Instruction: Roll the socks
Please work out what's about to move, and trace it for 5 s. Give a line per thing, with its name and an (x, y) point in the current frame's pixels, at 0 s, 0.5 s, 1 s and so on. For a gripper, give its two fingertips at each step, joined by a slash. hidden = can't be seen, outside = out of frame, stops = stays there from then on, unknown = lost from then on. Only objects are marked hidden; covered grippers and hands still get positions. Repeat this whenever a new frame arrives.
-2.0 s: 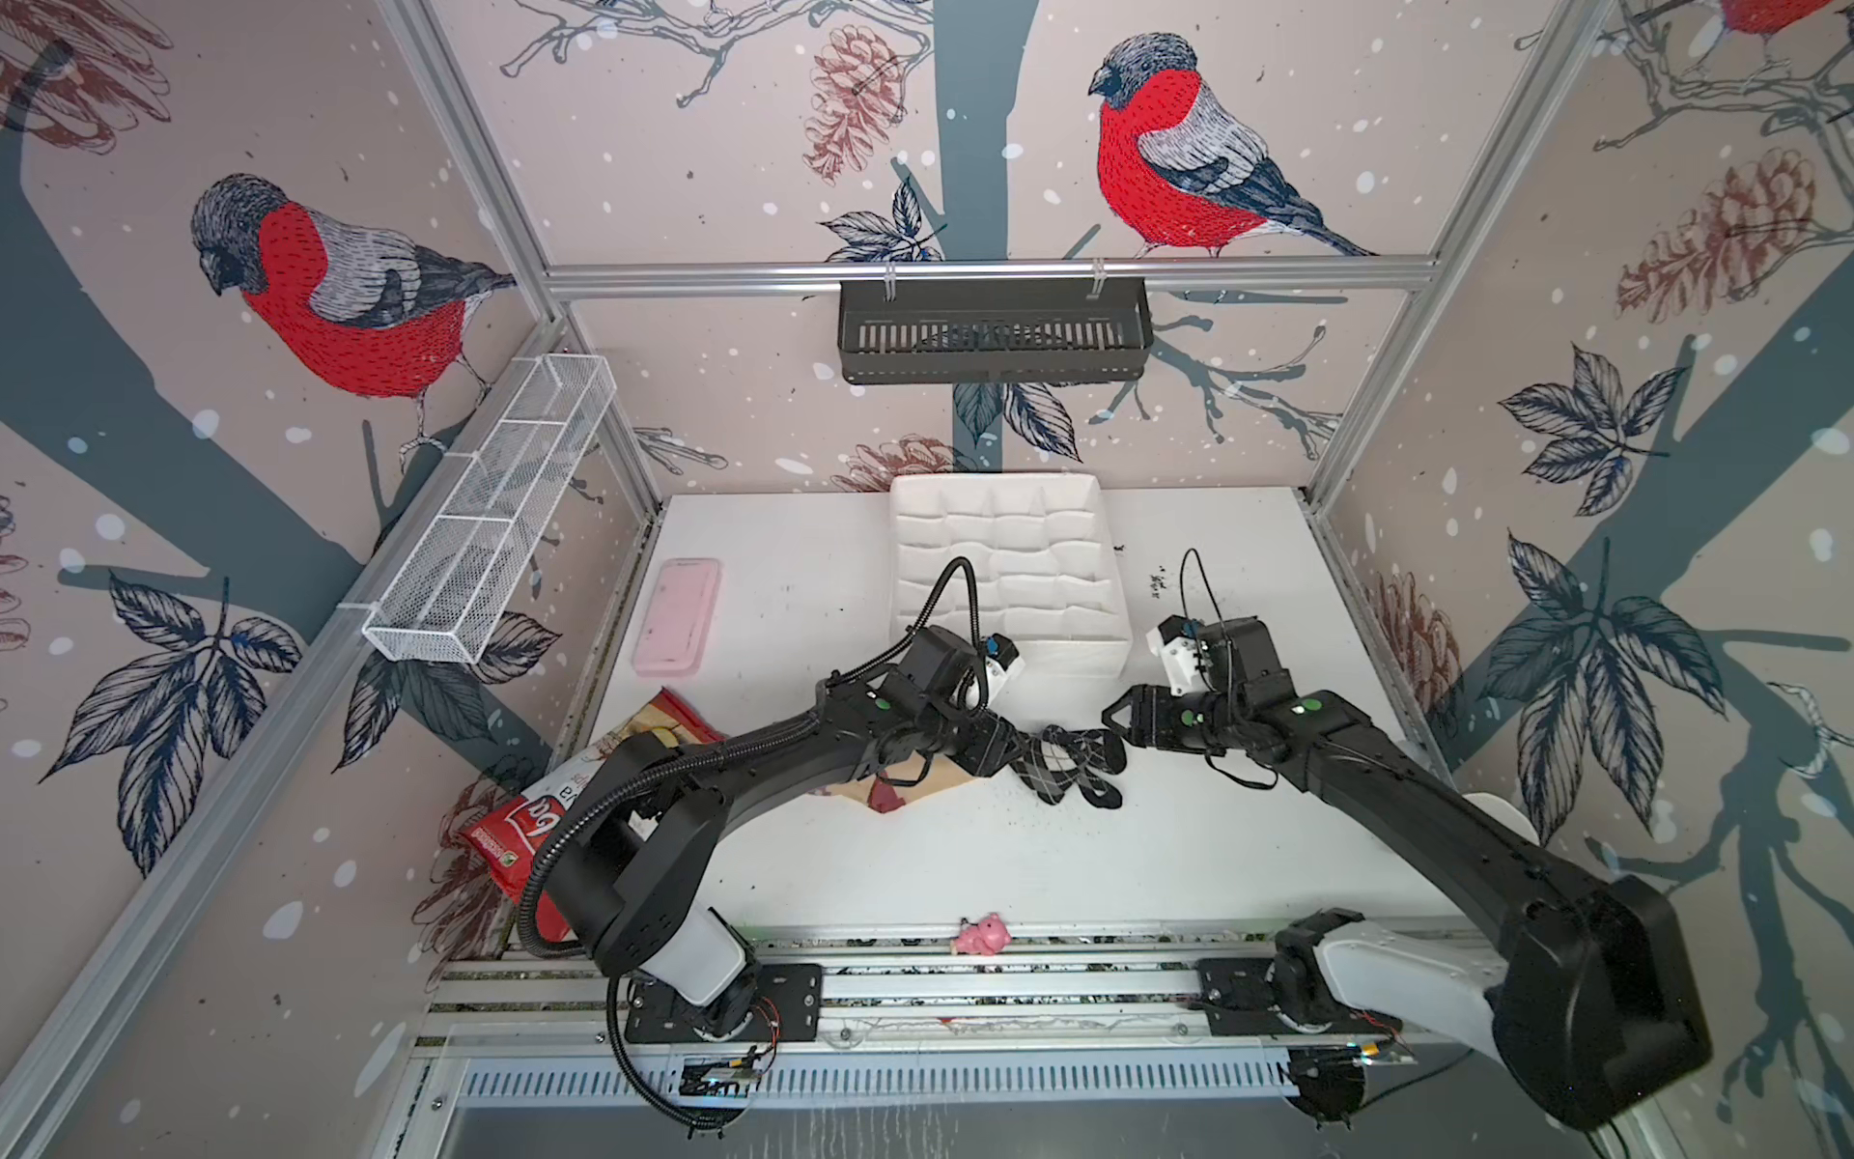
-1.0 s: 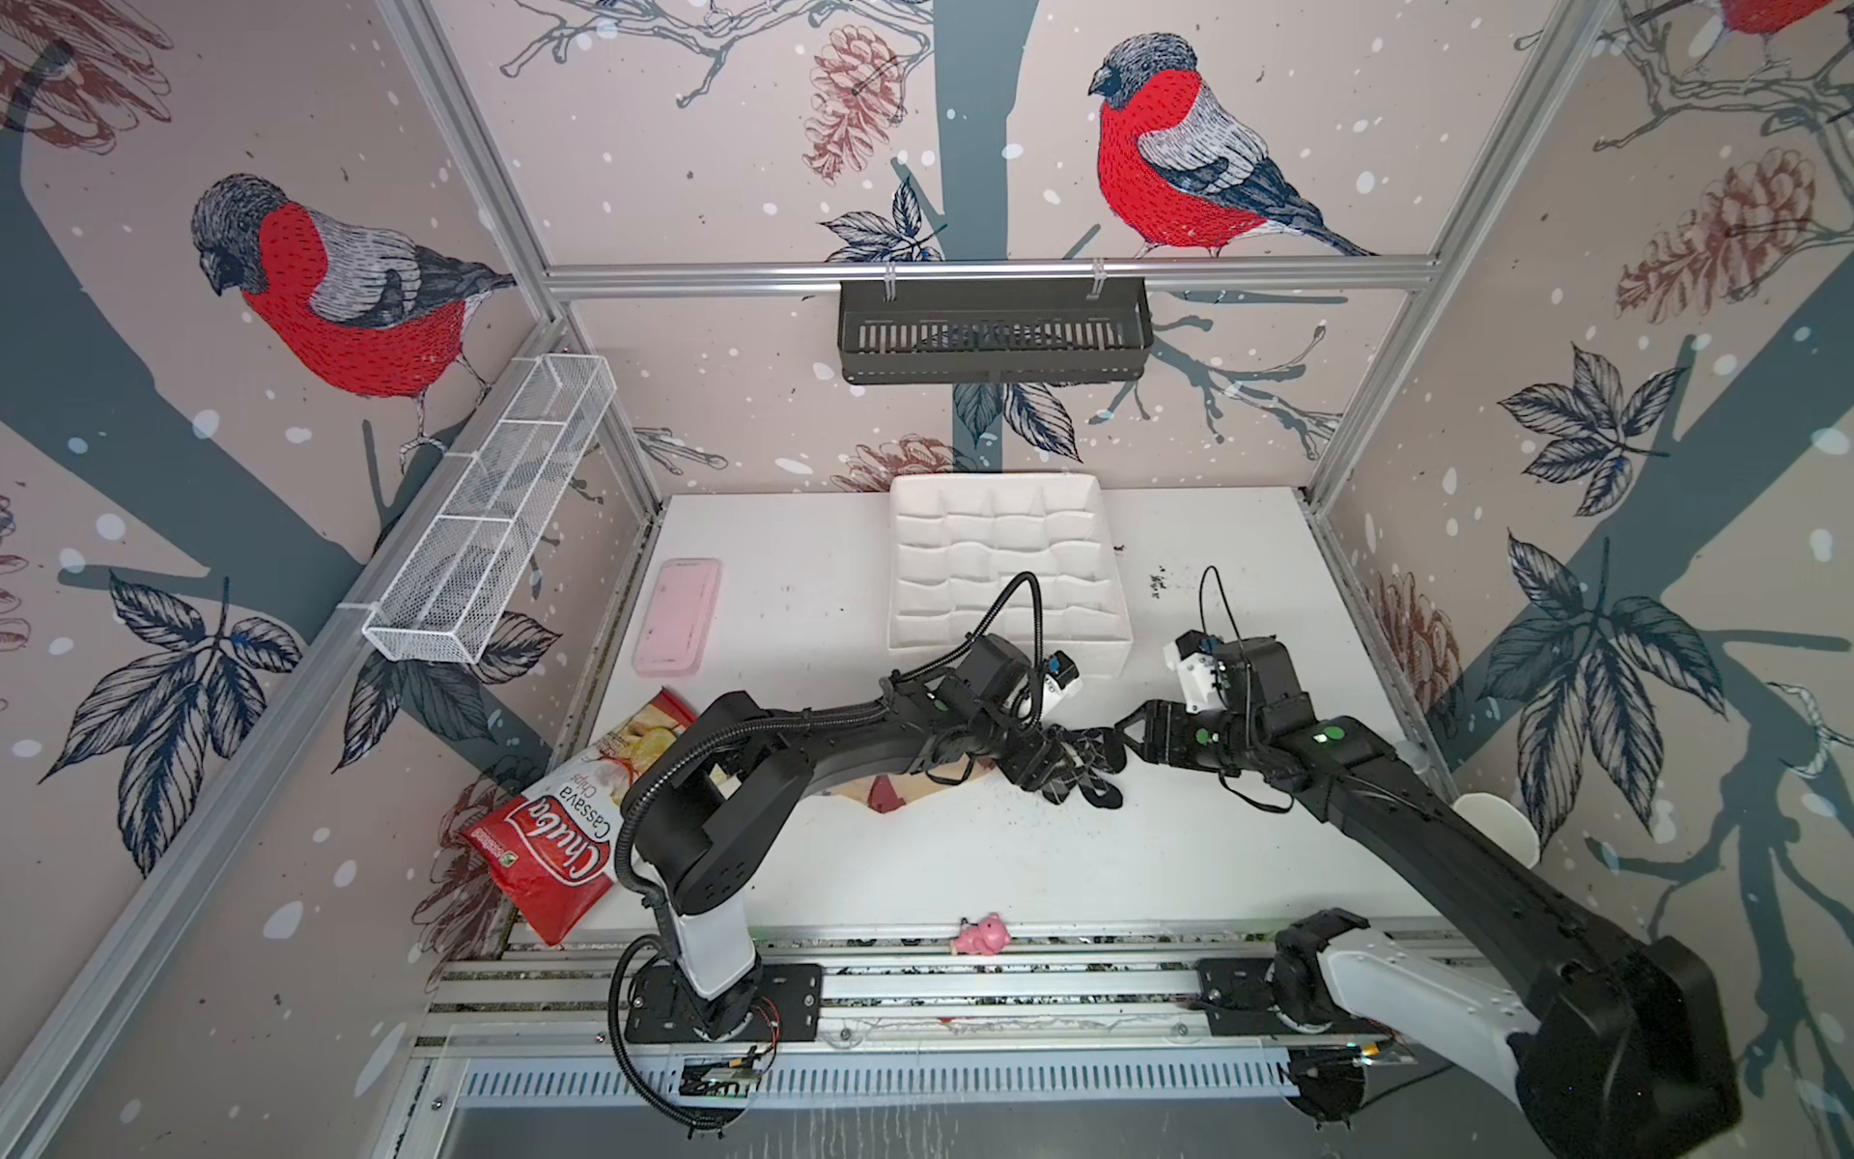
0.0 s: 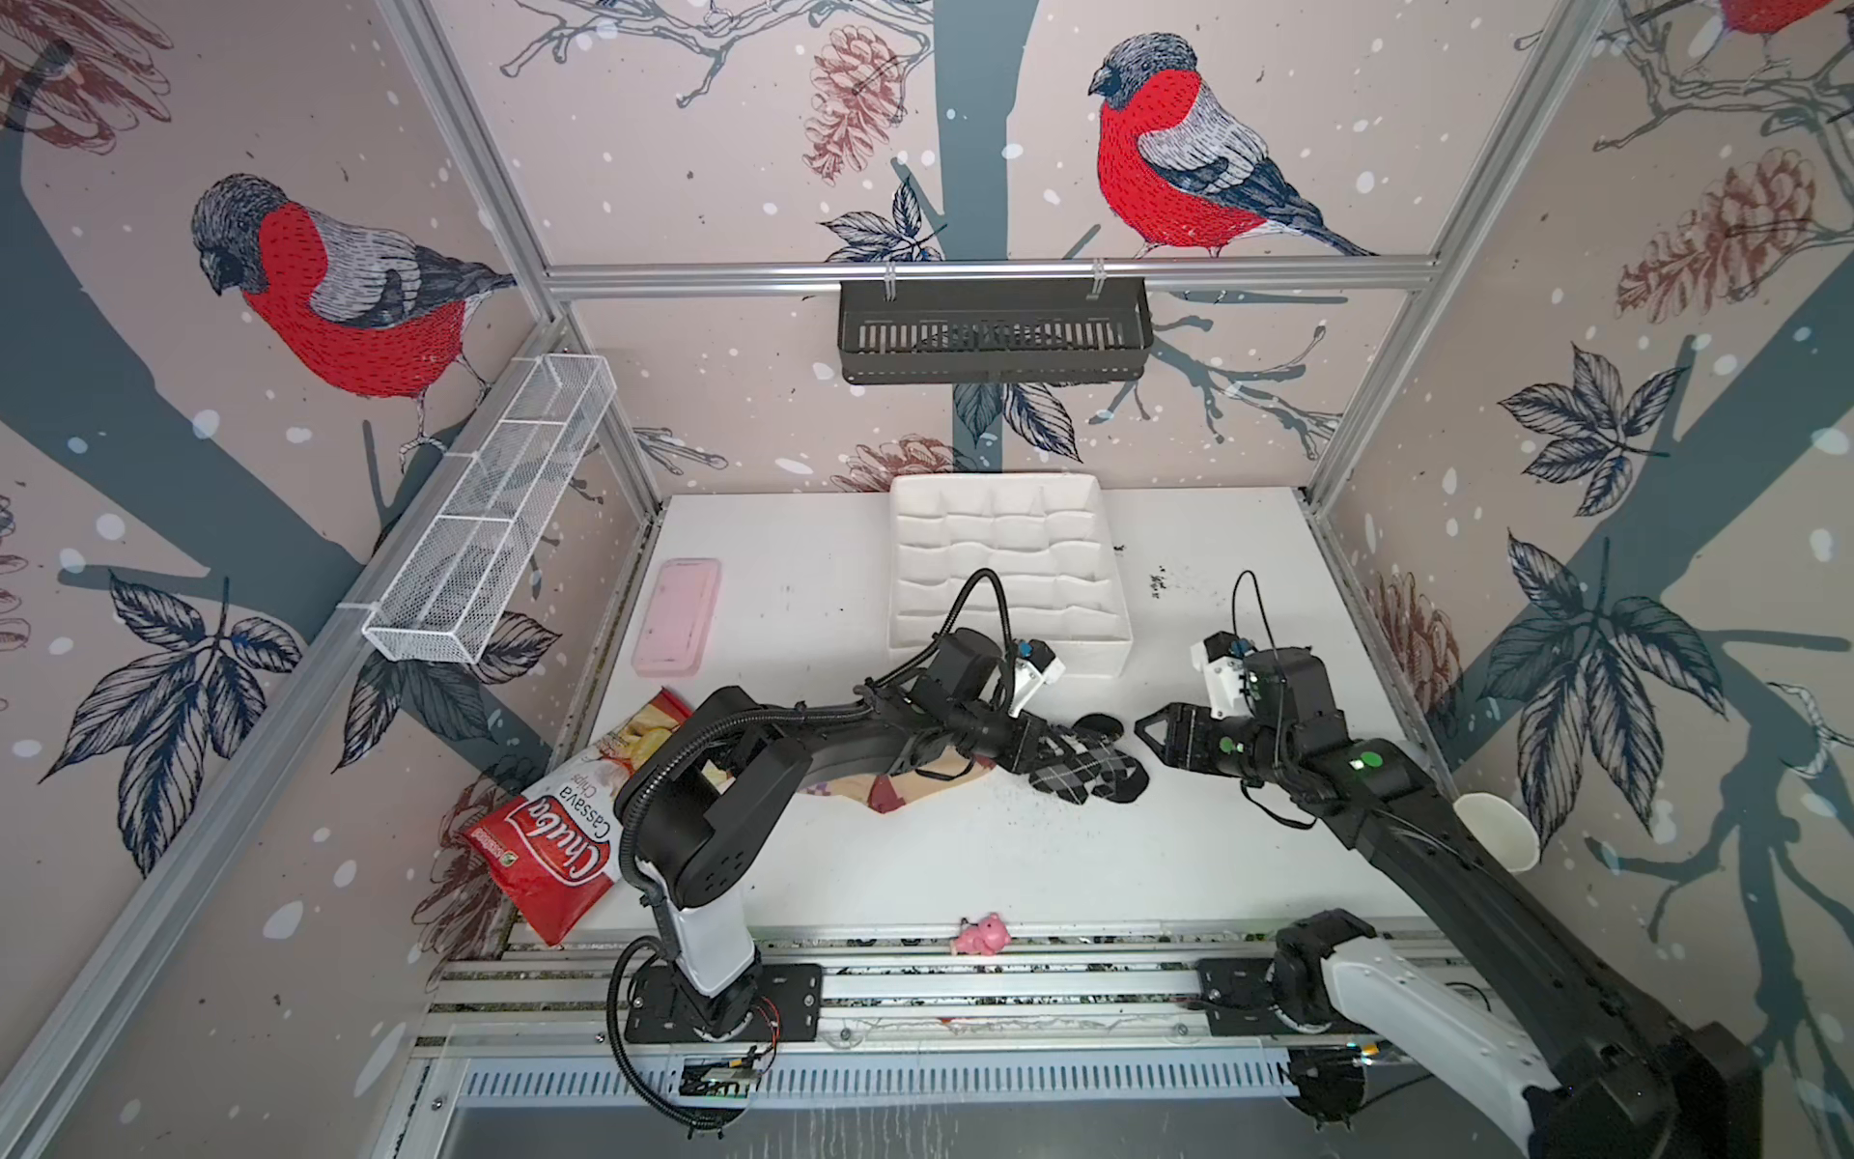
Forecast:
robot's left gripper: (1069, 753)/(1071, 754) (1080, 748)/(1081, 747) (1084, 722)/(1084, 721) (1045, 748)/(1046, 746) (1028, 764)/(1028, 763) (1029, 749)/(1031, 748) (1023, 756)/(1029, 753) (1023, 747)/(1034, 744) (1019, 724)/(1028, 724) (1029, 722)/(1039, 723) (1032, 707)/(1043, 709)
robot's right gripper: (1135, 727)/(1166, 732) (1143, 719)/(1173, 723) (1139, 730)/(1169, 734) (1138, 732)/(1166, 736) (1107, 738)/(1126, 741) (1083, 737)/(1098, 740) (1074, 744)/(1085, 746) (1097, 745)/(1108, 748) (1124, 745)/(1146, 750) (1108, 717)/(1130, 728) (1115, 722)/(1135, 738)

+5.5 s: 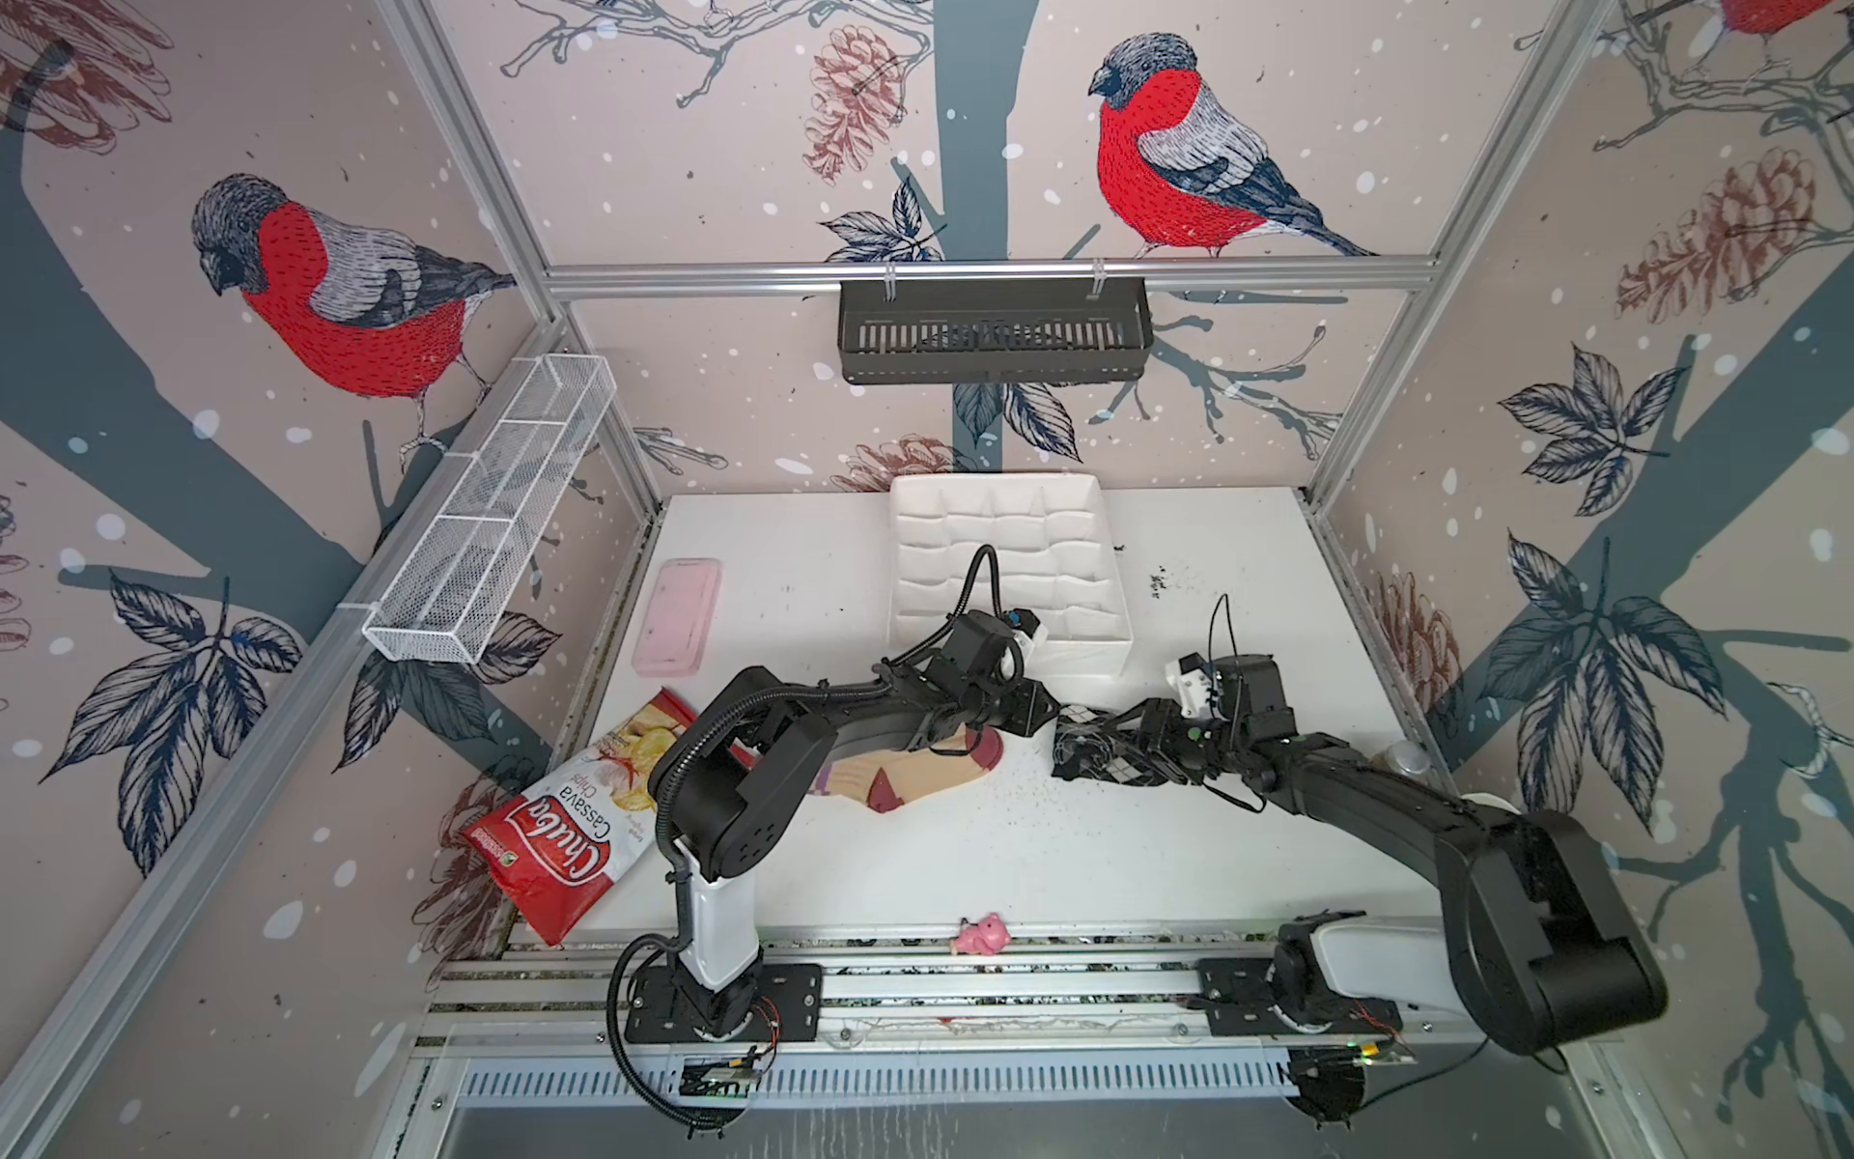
black and grey argyle sock: (1115, 748) (1111, 748) (1098, 750) (1069, 771) (1054, 785) stops
robot's left gripper: (1049, 706)/(1059, 709) (1054, 720)/(1063, 722) (1043, 741)/(1051, 744) (1015, 746)/(1023, 747) (1014, 745)/(1026, 747) (989, 793)/(998, 795) (1006, 777)/(1015, 780) (1021, 775)/(1029, 777) (1046, 769)/(1055, 772) stops
robot's right gripper: (1107, 723)/(1126, 741) (1093, 723)/(1110, 739) (1076, 727)/(1082, 732) (1059, 759)/(1061, 761) (1053, 778)/(1054, 779) (1054, 775)/(1055, 775) (1054, 778)/(1055, 778) (1054, 778)/(1055, 778) (1051, 778)/(1060, 779) (1057, 777)/(1062, 778) (1034, 789)/(1035, 789)

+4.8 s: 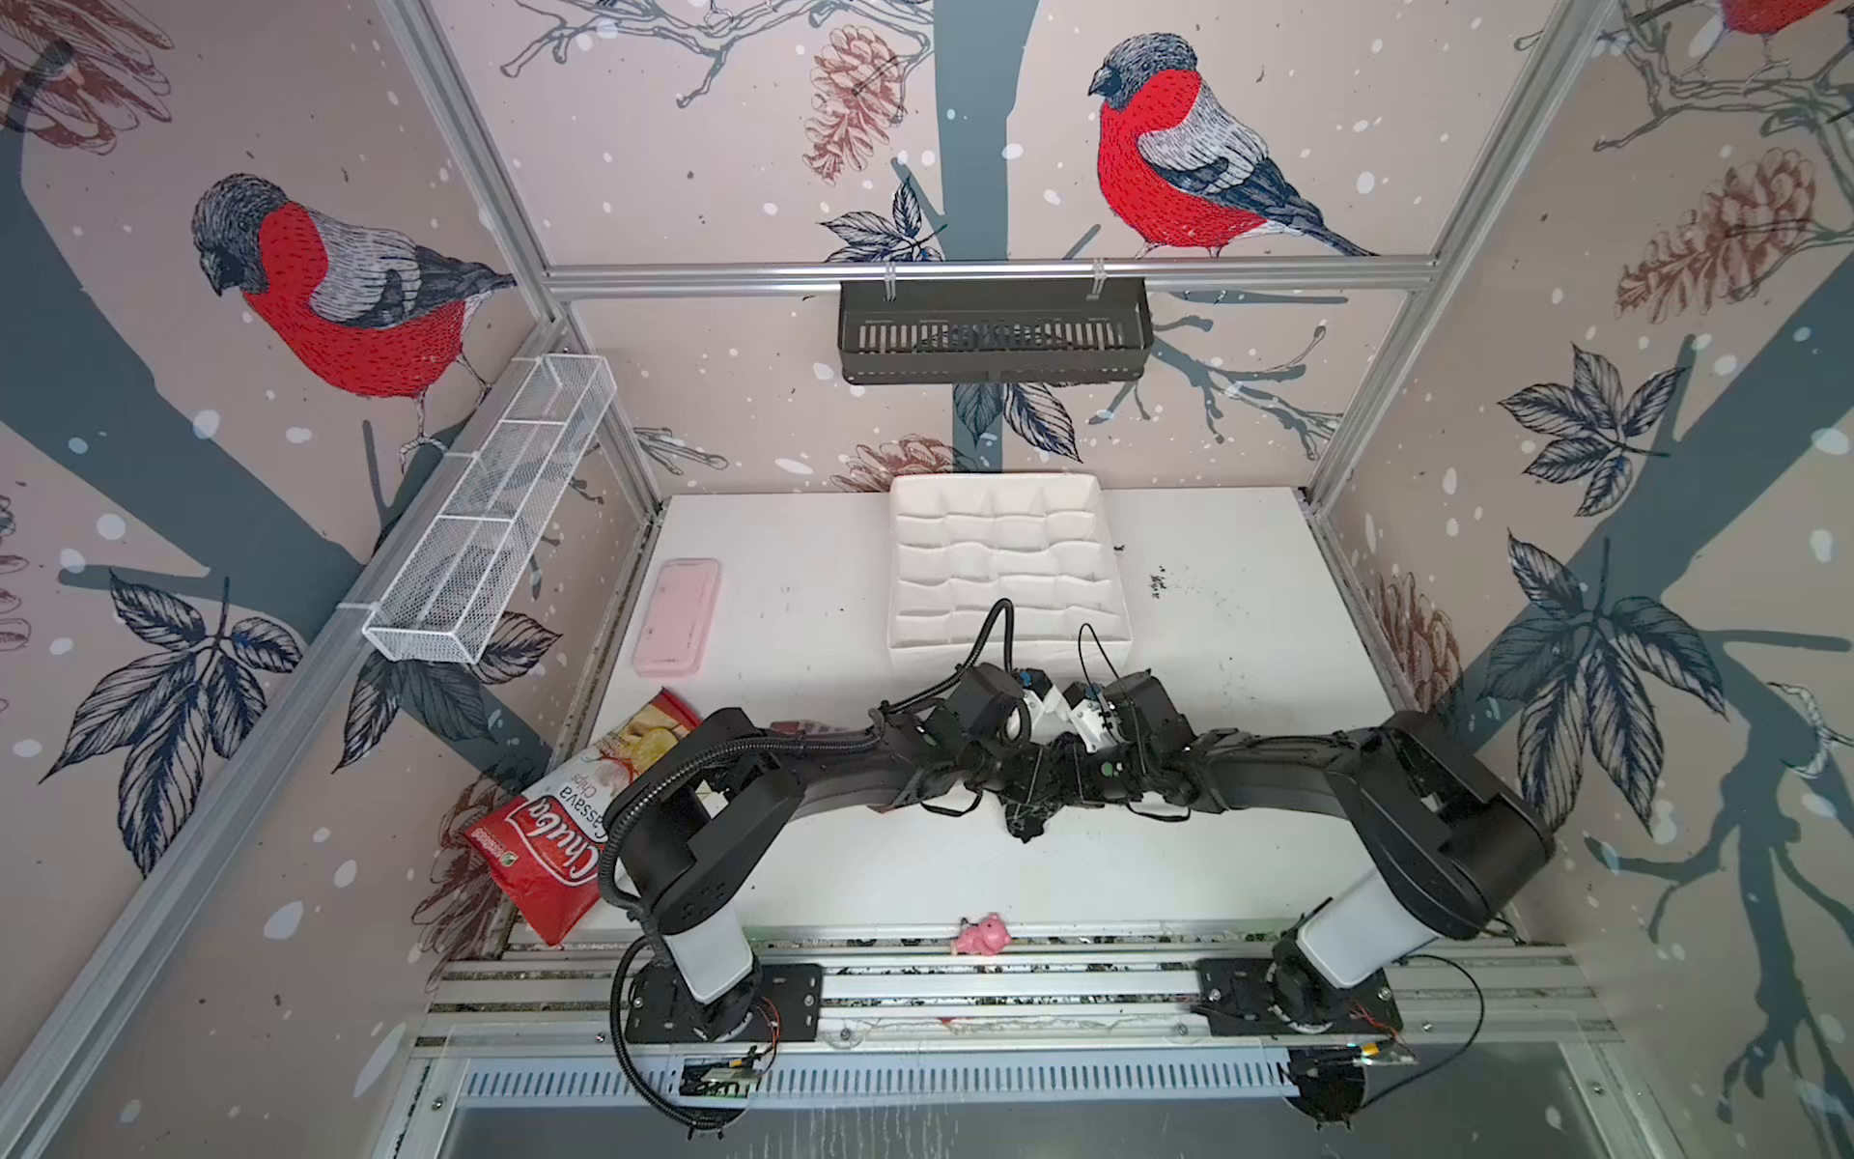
black and grey argyle sock: (1040, 785) (1042, 788) (1049, 786) (1081, 760) (1109, 737) (1107, 750) (1069, 774) (1077, 784) (1080, 785) (1091, 783) (1110, 772)
robot's left gripper: (1060, 781)/(1068, 783) (1019, 741)/(1032, 746) (989, 794)/(995, 796) (1022, 780)/(1028, 782) (1092, 756)/(1097, 758) (1005, 761)/(1018, 763) (991, 764)/(1004, 767) (1025, 758)/(1038, 763) (1058, 761)/(1070, 766) (1070, 771)/(1080, 775) (1079, 775)/(1087, 778)
robot's right gripper: (1036, 789)/(1037, 789) (1034, 794)/(1039, 795) (1048, 776)/(1049, 776) (1066, 751)/(1068, 751) (1110, 723)/(1112, 723) (1098, 740)/(1100, 740) (1047, 770)/(1049, 769) (1057, 783)/(1059, 783) (1064, 783)/(1065, 784) (1072, 783)/(1075, 783) (1092, 768)/(1111, 771)

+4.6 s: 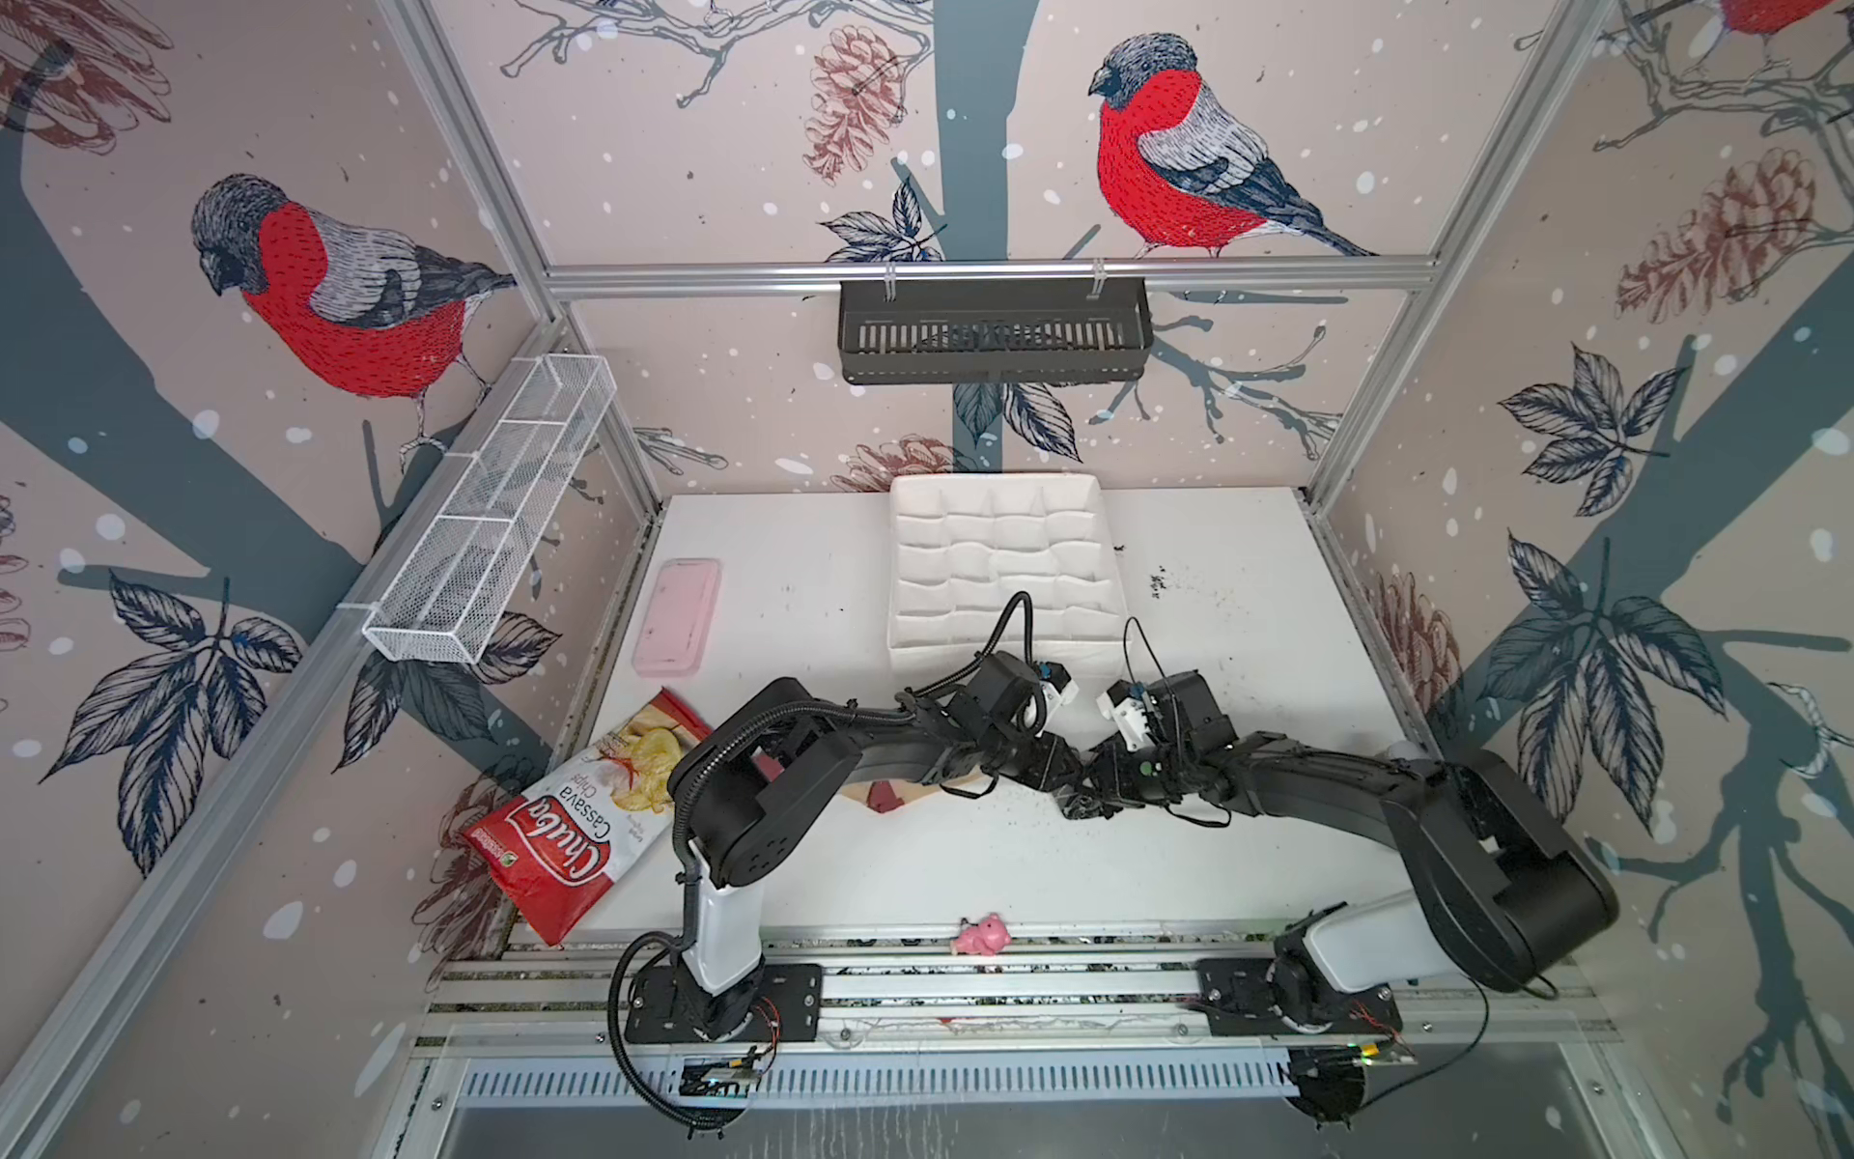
robot's left gripper: (1072, 772)/(1081, 776) (1077, 777)/(1086, 780) (1056, 781)/(1071, 787) (1044, 778)/(1060, 779) (1044, 779)/(1059, 779) (1042, 788)/(1056, 788) (1048, 786)/(1055, 785) (1047, 775)/(1048, 775) (1035, 779)/(1036, 780) (1012, 763)/(1014, 764) (1020, 758)/(1022, 759)
robot's right gripper: (1075, 782)/(1078, 782) (1092, 766)/(1113, 769) (1113, 768)/(1115, 769) (1094, 781)/(1096, 782) (1081, 794)/(1082, 795) (1065, 789)/(1066, 791) (1054, 780)/(1054, 781) (1048, 766)/(1050, 774) (1053, 733)/(1067, 743) (1104, 761)/(1112, 763) (1097, 762)/(1104, 764)

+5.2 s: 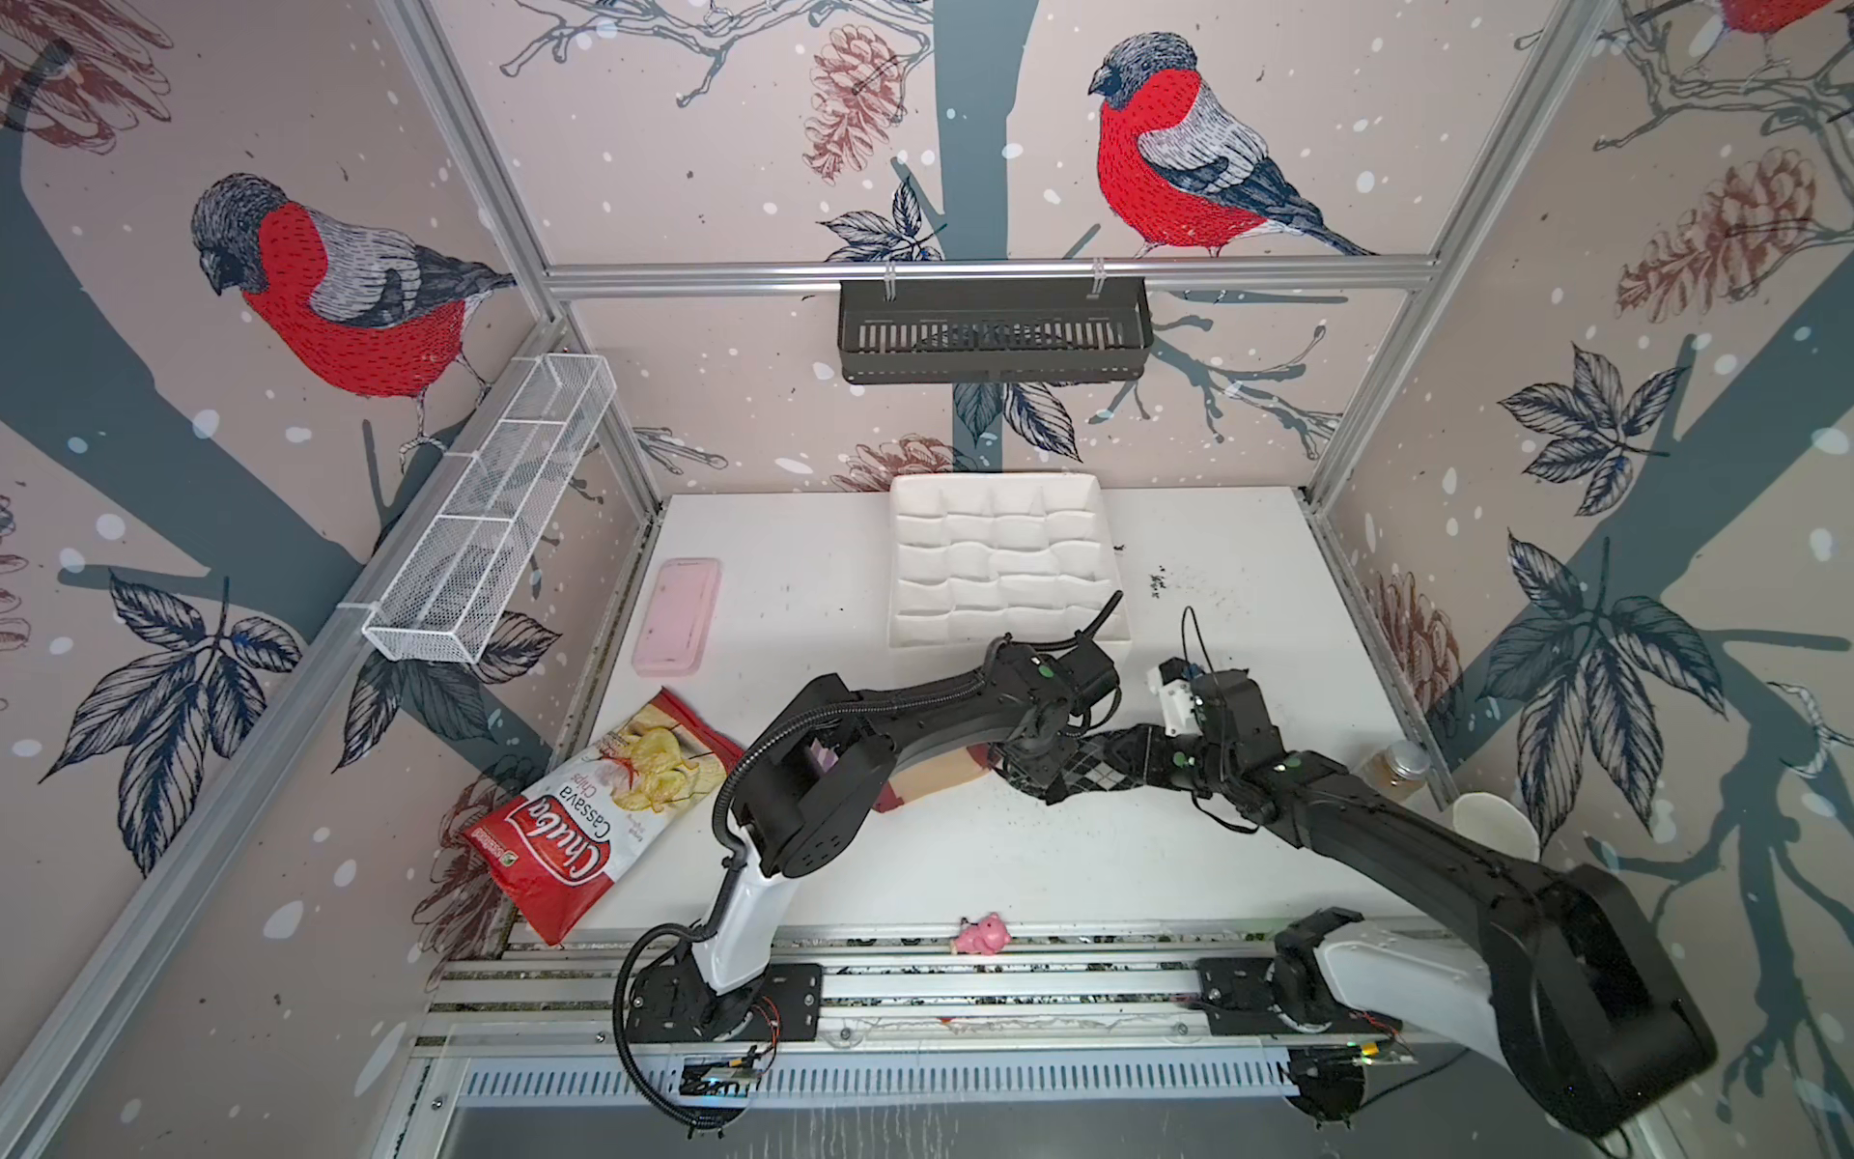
robot's left gripper: (1022, 755)/(1024, 757) (1035, 761)/(1037, 762) (1040, 766)/(1042, 767) (1055, 769)/(1063, 774) (1057, 779)/(1058, 779) (1048, 772)/(1049, 772) (1060, 761)/(1061, 761) (1079, 784)/(1084, 788) (1100, 792)/(1101, 793) stops
robot's right gripper: (1105, 745)/(1118, 749) (1066, 759)/(1069, 759) (1059, 761)/(1060, 761) (1066, 756)/(1066, 756) (1071, 756)/(1072, 757) (1087, 748)/(1088, 748) (1087, 775)/(1087, 775) (1091, 777)/(1091, 777) (1094, 779)/(1094, 779) (1111, 766)/(1119, 771) (1121, 758)/(1122, 759)

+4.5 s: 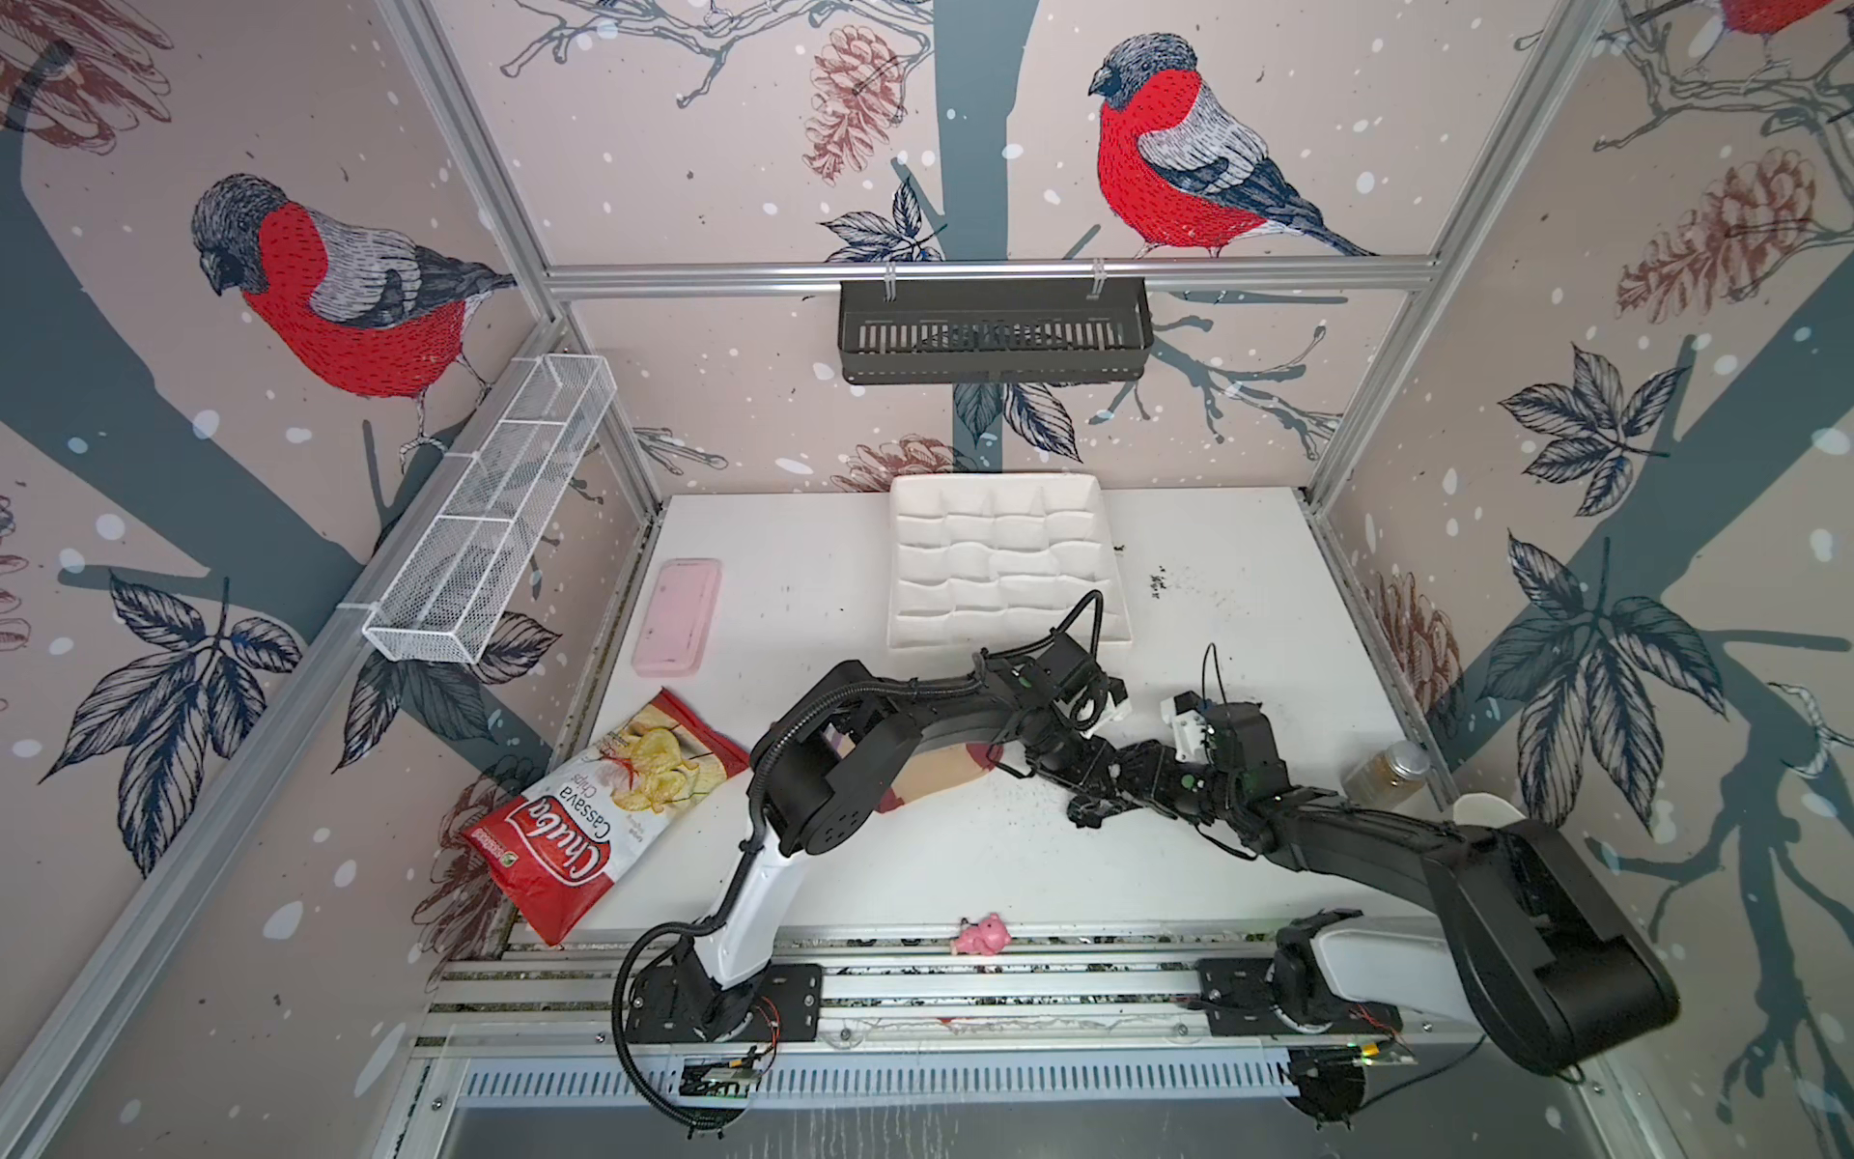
robot's left gripper: (1103, 801)/(1104, 801) (1109, 792)/(1111, 794) (1102, 789)/(1110, 793) (1044, 769)/(1059, 773) (1079, 755)/(1091, 760) (1084, 768)/(1094, 773) (1104, 769)/(1112, 774) (1124, 786)/(1131, 789) (1120, 784)/(1126, 787) (1113, 777)/(1124, 781) (1063, 758)/(1079, 762)

